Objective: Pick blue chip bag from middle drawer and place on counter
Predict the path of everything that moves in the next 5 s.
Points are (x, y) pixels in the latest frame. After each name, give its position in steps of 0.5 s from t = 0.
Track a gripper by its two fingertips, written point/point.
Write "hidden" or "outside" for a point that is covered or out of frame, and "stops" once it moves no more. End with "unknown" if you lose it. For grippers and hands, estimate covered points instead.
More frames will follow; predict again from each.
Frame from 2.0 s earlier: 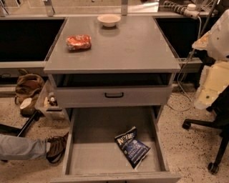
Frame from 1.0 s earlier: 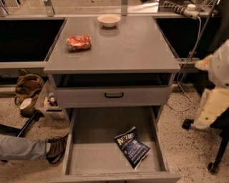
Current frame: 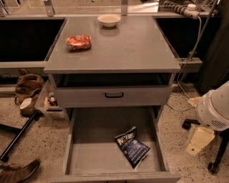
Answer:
robot gripper with yellow fingers: (190, 152)/(189, 101) (168, 162)/(173, 113) (135, 180)/(145, 132) (133, 177)/(144, 130) (132, 173)/(143, 128) (132, 160)/(146, 128) (141, 150)/(154, 131) (143, 155)/(157, 136) (143, 156)/(157, 138) (140, 160)/(154, 140) (138, 161)/(152, 141)

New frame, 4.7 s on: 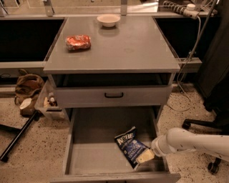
robot gripper with yellow fingers: (138, 161)/(152, 141) (138, 161)/(152, 141) (138, 160)/(152, 141) (139, 157)/(152, 136) (139, 157)/(152, 136) (135, 158)/(149, 135) (131, 159)/(147, 134) (131, 157)/(145, 135) (130, 158)/(143, 139) (132, 156)/(140, 146) (135, 154)/(139, 149)

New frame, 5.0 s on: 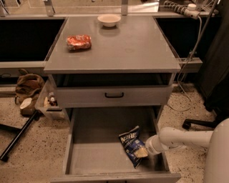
blue chip bag: (134, 146) (147, 146) (156, 135) (160, 125) (161, 123) (164, 99) (152, 68) (132, 39) (126, 29) (127, 29) (128, 45)
robot gripper with yellow fingers: (135, 154)/(139, 149) (150, 152)/(154, 148) (161, 142)/(165, 138) (167, 133)/(171, 129) (168, 130)/(172, 126) (175, 106)/(178, 100) (164, 76)/(167, 70) (144, 47)/(147, 42) (135, 36)/(138, 32) (133, 36)/(136, 32) (133, 49)/(136, 46)

